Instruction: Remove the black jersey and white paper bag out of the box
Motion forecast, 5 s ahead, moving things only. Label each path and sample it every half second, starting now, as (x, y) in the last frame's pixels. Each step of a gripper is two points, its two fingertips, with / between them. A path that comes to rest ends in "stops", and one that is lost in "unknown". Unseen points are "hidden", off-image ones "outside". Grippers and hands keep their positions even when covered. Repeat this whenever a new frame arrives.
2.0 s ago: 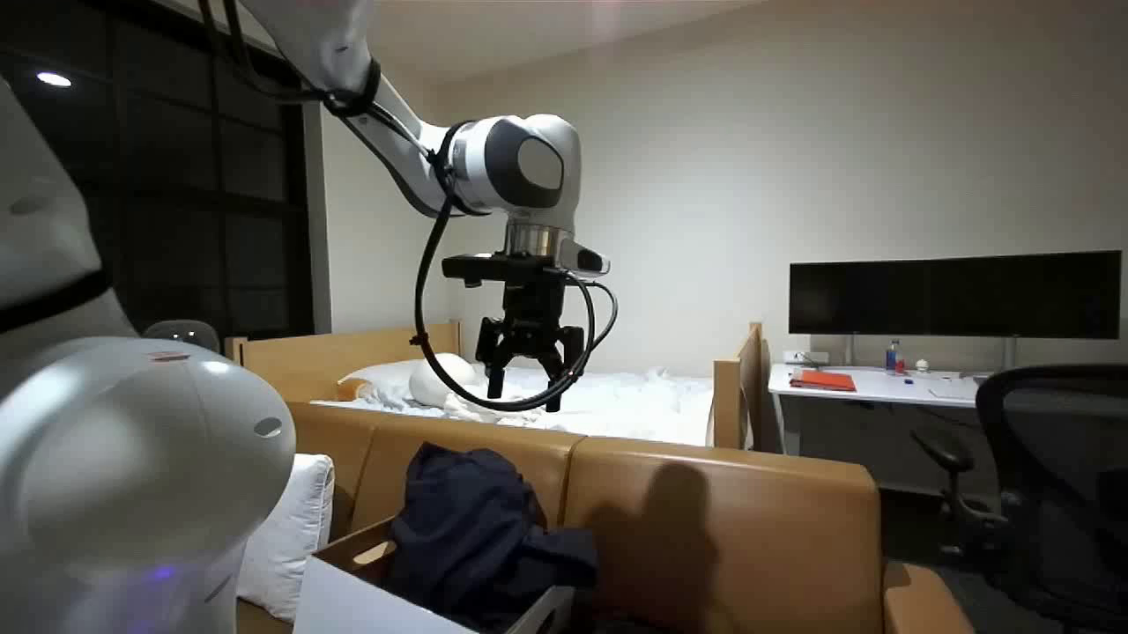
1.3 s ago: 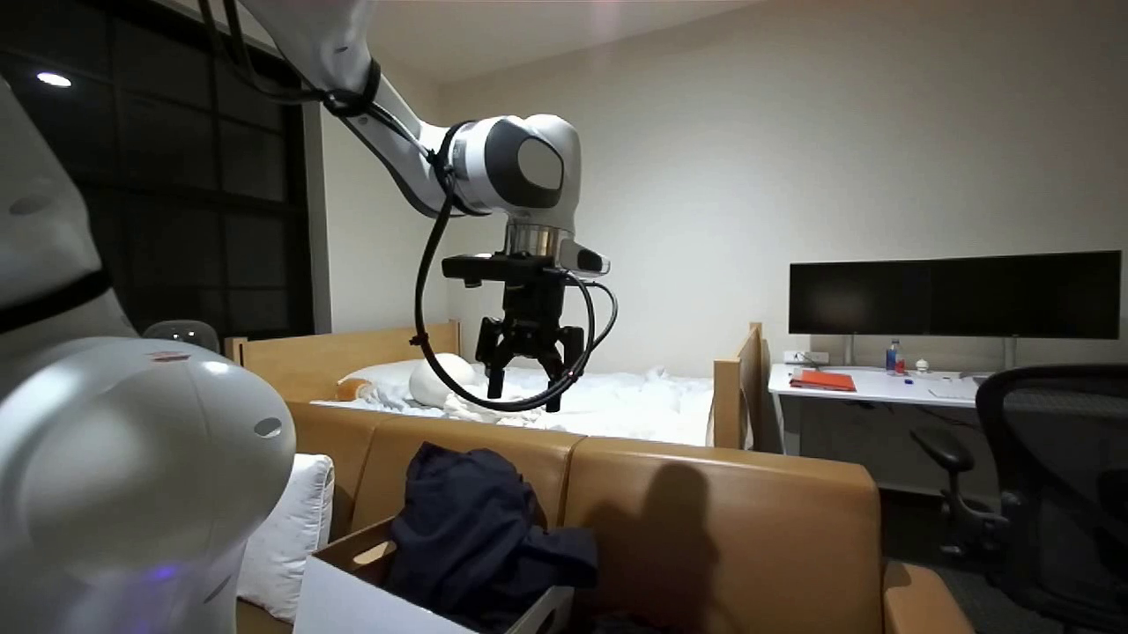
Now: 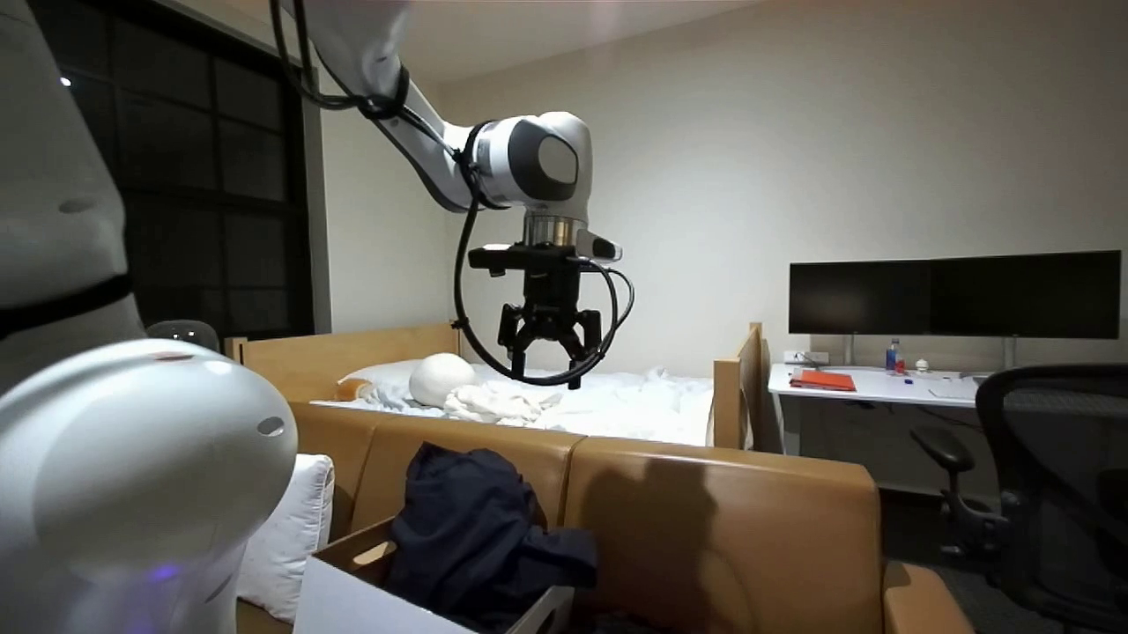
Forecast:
black jersey: (479, 539) (479, 539) (479, 539) (479, 539) (479, 539) (478, 540) (476, 542) (474, 542) (473, 506) (510, 471) (572, 459)
gripper: (571, 390)/(519, 381) (557, 426)/(508, 419) (549, 460)/(502, 454) (511, 444)/(467, 452) (520, 469)/(481, 477) (508, 507)/(478, 507) (487, 514)/(476, 512) (471, 471)/(465, 469) (469, 374)/(463, 373) (517, 299)/(512, 297) (599, 260)/(594, 257)

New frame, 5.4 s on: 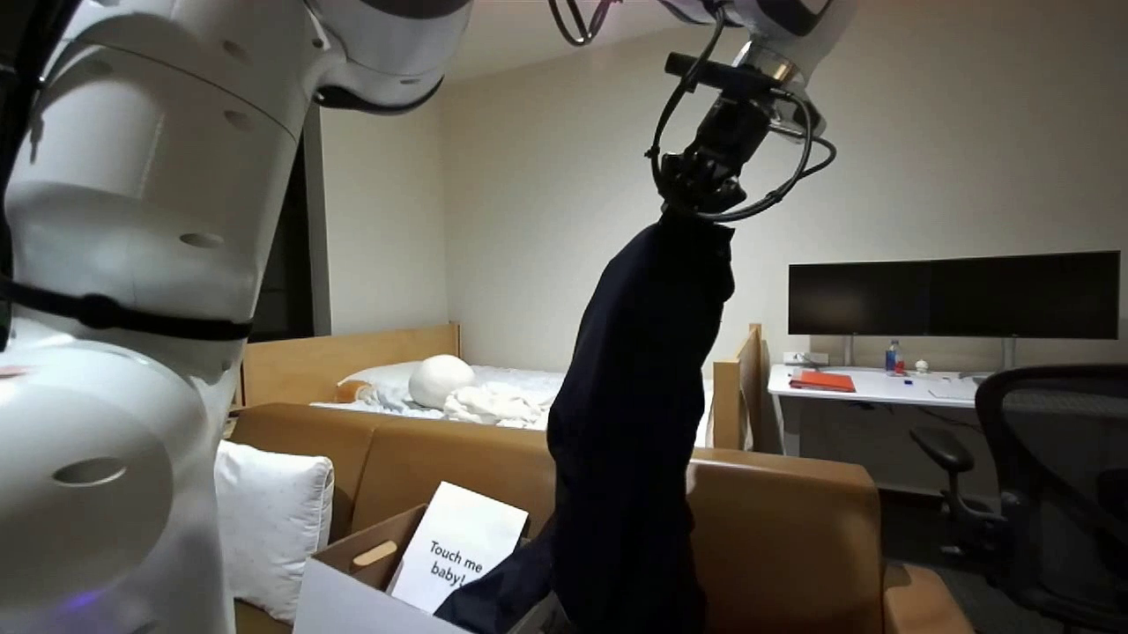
black jersey: (622, 449) (619, 461) (655, 429) (733, 350) (831, 326) (869, 336) (859, 384) (843, 438) (769, 495) (752, 520) (757, 593)
gripper: (664, 238)/(659, 235) (627, 258)/(622, 254) (684, 205)/(679, 201) (772, 68)/(768, 65) outside outside (883, 61)/(880, 56) (852, 248)/(848, 244) (756, 329)/(751, 326) (750, 363)/(747, 359) (774, 530)/(771, 525)

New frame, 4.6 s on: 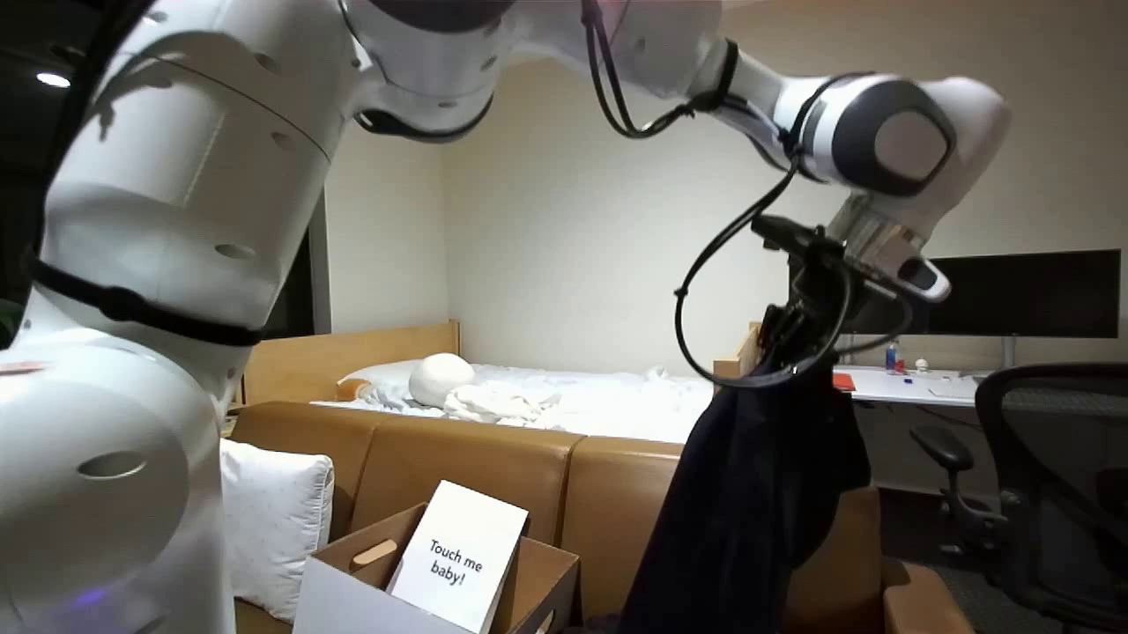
black jersey: (749, 525) (754, 606) (711, 630) stops
gripper: (755, 392)/(752, 388) (754, 567)/(752, 561) outside/(676, 632) (722, 561)/(705, 532) (709, 469)/(685, 440) (714, 350)/(670, 334) (676, 384)/(635, 365) (614, 404)/(579, 383) (589, 385)/(556, 366) (486, 408)/(459, 396) (475, 418)/(454, 402)

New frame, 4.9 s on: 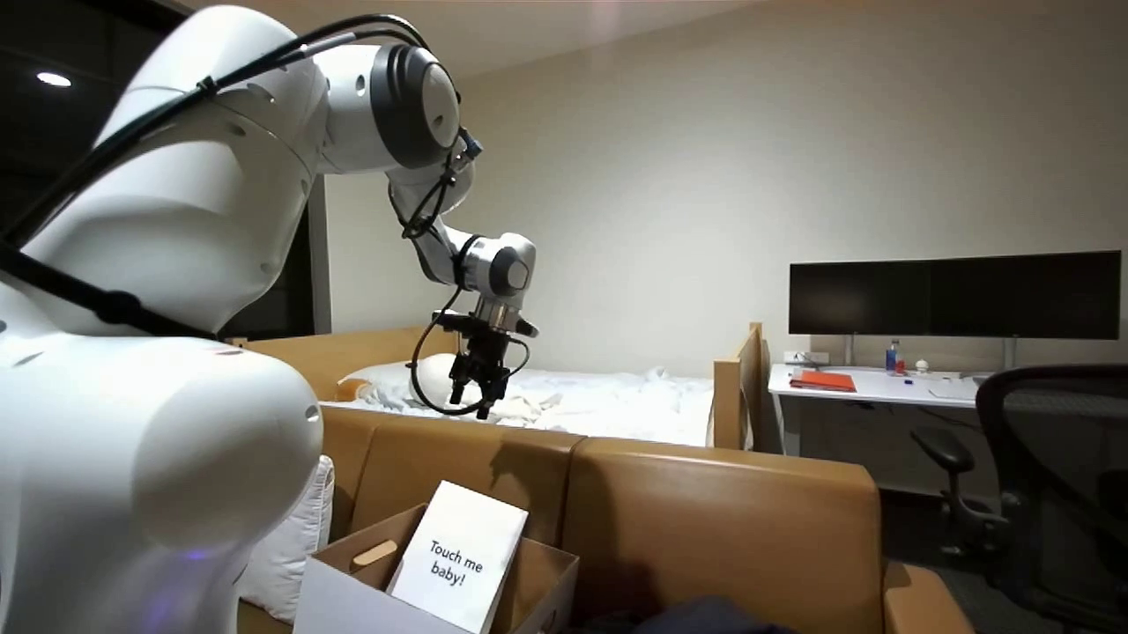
gripper: (480, 418)/(455, 405) (443, 448)/(435, 428) (433, 454)/(432, 434) (453, 468)/(464, 447) (466, 475)/(480, 454) (469, 511)/(482, 493) (484, 554)/(493, 534) (492, 538)/(502, 514) (507, 504)/(516, 478) (498, 547)/(498, 518) (470, 545)/(468, 516)

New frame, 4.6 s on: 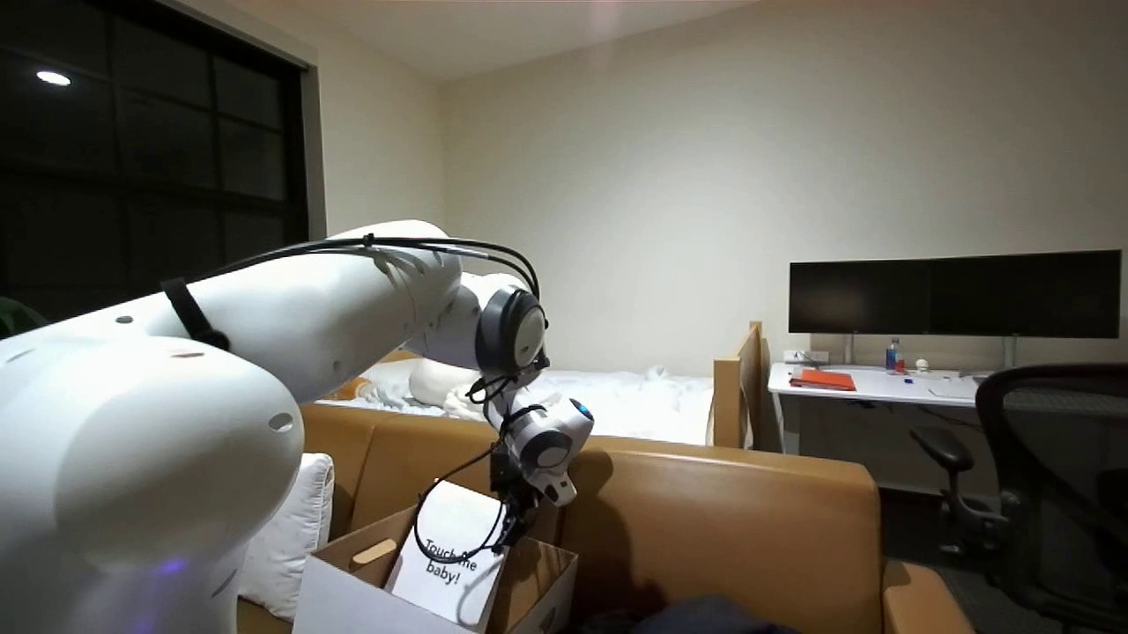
white paper bag: (449, 565) (441, 567) (433, 569) (425, 567) (426, 548) (442, 532) (470, 492) (533, 453) (601, 457) (658, 486) (708, 514)
gripper: (495, 551)/(495, 522) (459, 544)/(456, 516) (418, 546)/(418, 528) (418, 530)/(420, 525) (382, 508)/(384, 507) (416, 487)/(418, 487) (449, 434)/(451, 434) (506, 383)/(508, 382) (604, 385)/(606, 384) (683, 430)/(684, 428) (701, 431)/(702, 428)

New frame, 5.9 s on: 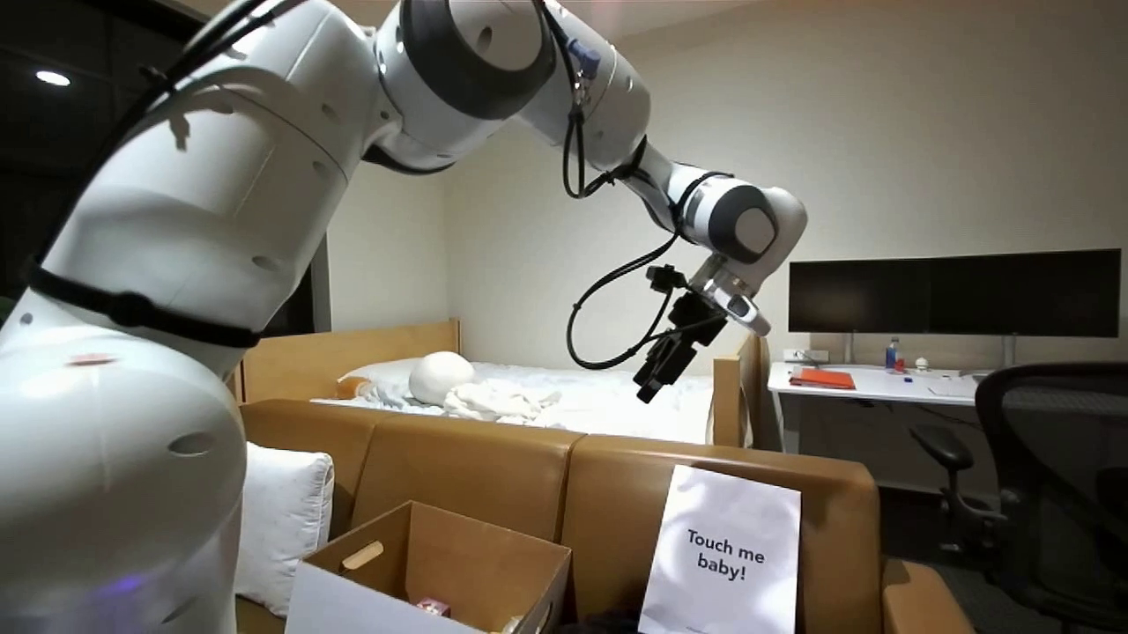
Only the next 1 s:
gripper: (640, 402)/(636, 389) (531, 433)/(521, 429) (466, 444)/(459, 440)

